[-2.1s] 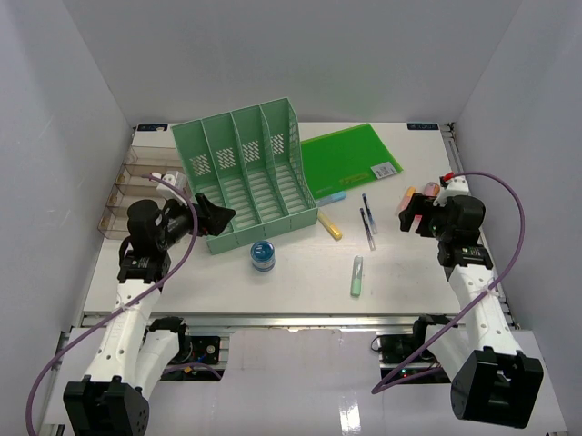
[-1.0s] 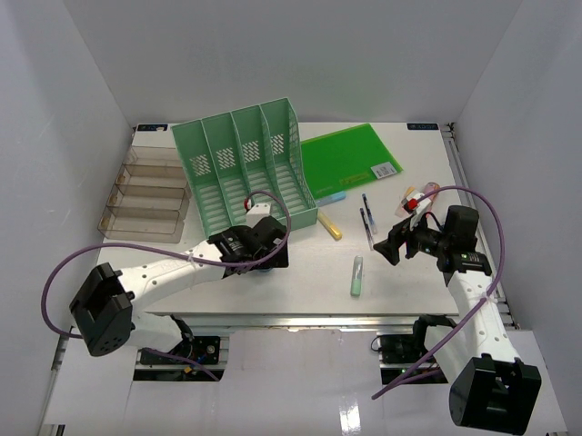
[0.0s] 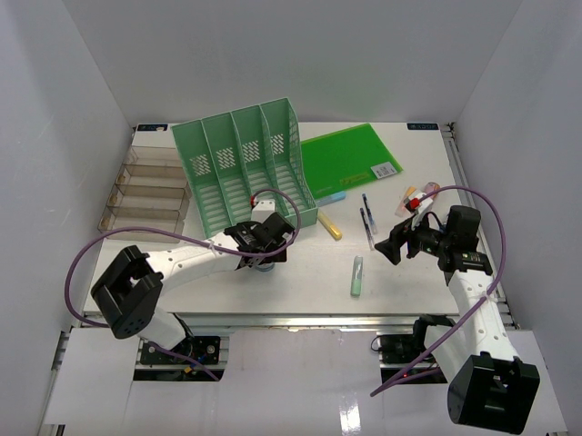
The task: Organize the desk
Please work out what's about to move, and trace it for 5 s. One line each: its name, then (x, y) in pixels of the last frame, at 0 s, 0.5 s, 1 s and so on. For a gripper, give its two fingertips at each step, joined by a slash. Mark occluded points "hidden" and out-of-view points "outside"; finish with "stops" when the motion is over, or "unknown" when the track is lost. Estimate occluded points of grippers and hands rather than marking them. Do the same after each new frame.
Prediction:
blue jar with blue lid: (263, 255) (266, 258) (236, 242) (185, 213) (176, 213) (167, 213) (162, 214) (163, 218) (168, 221) stops
robot's left gripper: (250, 252)/(277, 252) (252, 253)/(276, 253) (240, 246)/(264, 243) (157, 213)/(180, 199) (144, 215)/(163, 200) (147, 215)/(166, 201) (148, 218)/(167, 204) (151, 223)/(170, 210) (152, 224)/(176, 206) (166, 201)/(190, 187) (209, 226)/(226, 219)
robot's right gripper: (375, 244)/(394, 227) (375, 244)/(394, 228) (375, 245)/(393, 227) (375, 245)/(393, 227) (375, 245)/(393, 227) (375, 245)/(392, 227) (375, 245)/(392, 228) (375, 245)/(393, 228) (375, 245)/(393, 228) (402, 223)/(430, 220) (438, 206)/(466, 218)

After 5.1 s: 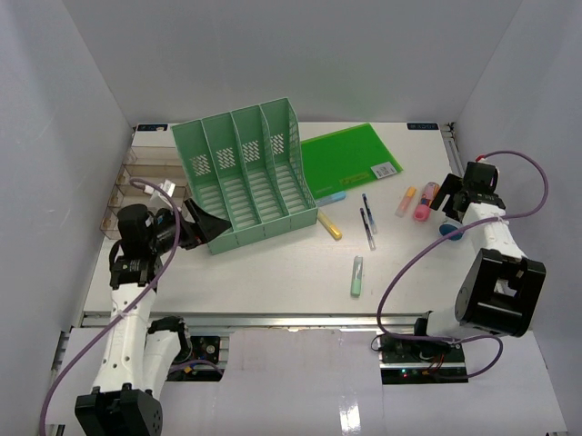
blue jar with patterned lid: (452, 227) (452, 227) (452, 227) (449, 225) (426, 217) (388, 229) (375, 245) (373, 247) (375, 246) (369, 247) (301, 243)
robot's left gripper: (213, 229)/(230, 223) (242, 249)/(259, 246) (260, 255)/(278, 252) (274, 261)/(293, 260) (287, 264)/(306, 263) (316, 245)/(333, 244) (354, 231)/(372, 232) (363, 234)/(381, 238) (364, 242)/(382, 246) (363, 242)/(382, 246) (291, 239)/(313, 238)
robot's right gripper: (439, 208)/(467, 221) (443, 211)/(470, 225) (438, 220)/(465, 236) (439, 222)/(459, 234) (433, 224)/(453, 233) (383, 245)/(393, 228) (370, 263)/(373, 241) (370, 263)/(373, 241) (371, 258)/(375, 237) stops

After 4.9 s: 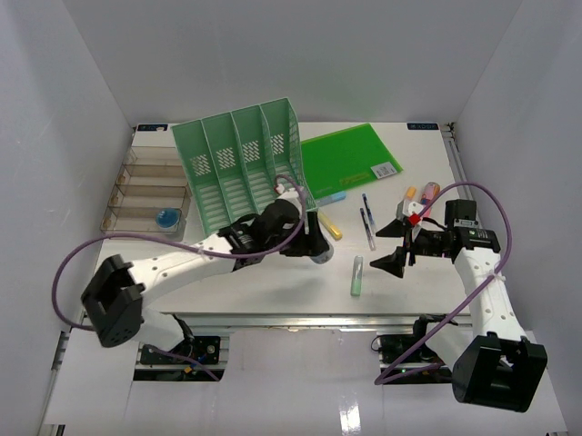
blue jar with patterned lid: (319, 250) (200, 212) (148, 213) (137, 210) (138, 211) (140, 213) (143, 218) stops
robot's left gripper: (305, 246)/(327, 246) (183, 217)/(206, 204) (115, 214)/(133, 194) (124, 217)/(142, 200) (128, 218)/(146, 202) (129, 216)/(147, 200) (132, 226)/(150, 210) (132, 227)/(154, 208) (135, 203)/(156, 183) (268, 222)/(288, 219) (340, 260)/(363, 265)
robot's right gripper: (369, 262)/(375, 234) (372, 261)/(379, 234) (376, 259)/(386, 232) (378, 258)/(388, 232) (378, 258)/(388, 232) (378, 258)/(388, 232) (378, 258)/(388, 232) (378, 258)/(388, 232) (378, 258)/(388, 233) (389, 240)/(411, 228) (402, 229)/(428, 228)

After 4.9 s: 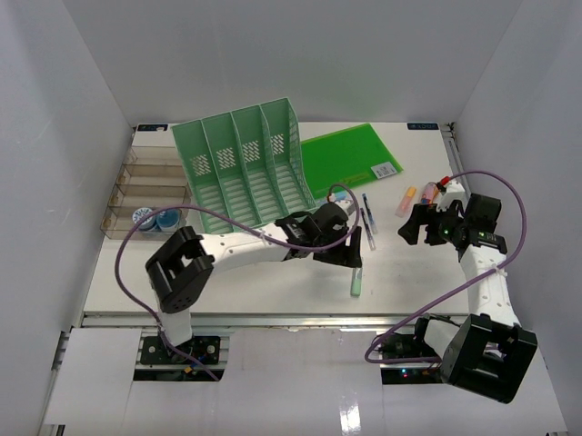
green highlighter: (356, 276) (356, 276) (338, 268) (307, 254) (269, 235) (188, 181) (146, 163) (144, 186) (151, 196) (159, 203) (161, 205)
robot's left gripper: (336, 258)/(359, 263) (353, 262)/(374, 268) (350, 268)/(366, 274) (343, 274)/(351, 277) (258, 224)/(264, 221) (190, 184)/(196, 178) (116, 160)/(119, 152) (139, 189)/(140, 182) (147, 201)/(148, 194) (145, 202)/(149, 178) (153, 190)/(158, 164)
robot's right gripper: (400, 230)/(425, 228) (405, 228)/(431, 227) (404, 228)/(430, 227) (405, 227)/(431, 226) (404, 226)/(429, 224) (403, 227)/(427, 224) (402, 227)/(427, 223) (402, 227)/(427, 223) (402, 227)/(427, 223) (395, 235)/(415, 228) (356, 238)/(371, 219)

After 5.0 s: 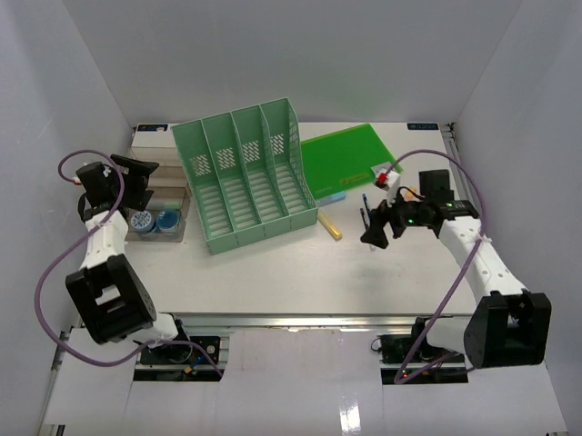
yellow highlighter: (329, 224) (329, 224) (329, 223) (343, 214) (354, 213) (353, 224) (335, 229) (180, 190) (143, 196) (150, 194) (163, 200)
robot's left gripper: (151, 190)/(156, 164) (190, 217)/(199, 203) (223, 237)/(230, 227) (278, 254)/(291, 244) (329, 227)/(344, 216) (348, 210)/(353, 207) (332, 212)/(336, 210) (160, 179)/(163, 174) (132, 195)/(132, 190) (134, 186)/(135, 181) (144, 197)/(147, 174)
robot's right gripper: (361, 238)/(375, 220) (330, 240)/(348, 223) (331, 232)/(338, 226) (346, 232)/(350, 229) (357, 226)/(362, 223) (354, 232)/(359, 228) (347, 241)/(360, 222) (359, 245)/(369, 226) (363, 242)/(373, 225) (365, 241)/(376, 224) (369, 238)/(381, 222)

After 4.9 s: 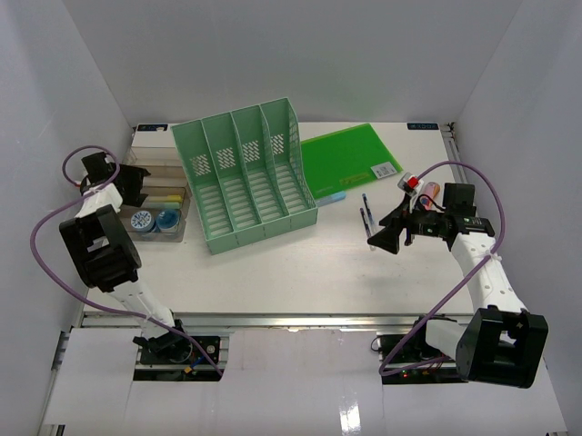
orange highlighter: (406, 201) (406, 201) (406, 201) (406, 201) (406, 201) (406, 201) (392, 196) (362, 203) (347, 212) (337, 220) (265, 213)
robot's left gripper: (144, 195)/(147, 174) (137, 187)/(143, 162) (167, 215)/(177, 195) (187, 233)/(198, 218) (194, 241)/(203, 226) (202, 243)/(209, 228) (222, 243)/(229, 230) (278, 244)/(289, 233) (331, 215)/(346, 207) (346, 212)/(351, 210) (280, 201)/(284, 198)
robot's right gripper: (367, 239)/(378, 223) (380, 222)/(403, 218) (397, 179)/(418, 184) (389, 191)/(410, 195) (390, 203)/(410, 207) (394, 207)/(405, 209) (393, 211)/(400, 213) (361, 214)/(365, 211) (350, 228)/(353, 224) (348, 231)/(351, 225) (348, 244)/(356, 221)

